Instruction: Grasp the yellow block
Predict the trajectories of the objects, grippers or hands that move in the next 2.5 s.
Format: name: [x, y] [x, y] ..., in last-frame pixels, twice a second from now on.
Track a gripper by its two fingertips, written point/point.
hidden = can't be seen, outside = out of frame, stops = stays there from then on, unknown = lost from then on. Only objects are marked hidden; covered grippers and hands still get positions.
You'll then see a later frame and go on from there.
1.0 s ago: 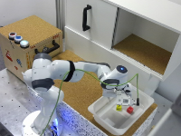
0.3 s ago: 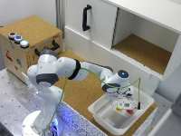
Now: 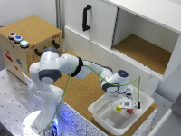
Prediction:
yellow block: [119, 108] [119, 108] [120, 107] [119, 102] [118, 96] [117, 92]
gripper: [125, 104]/[114, 103] [127, 106]/[116, 105] [125, 107]/[119, 107] [125, 103]/[121, 103] [124, 101]/[119, 100] [119, 89]/[115, 89]

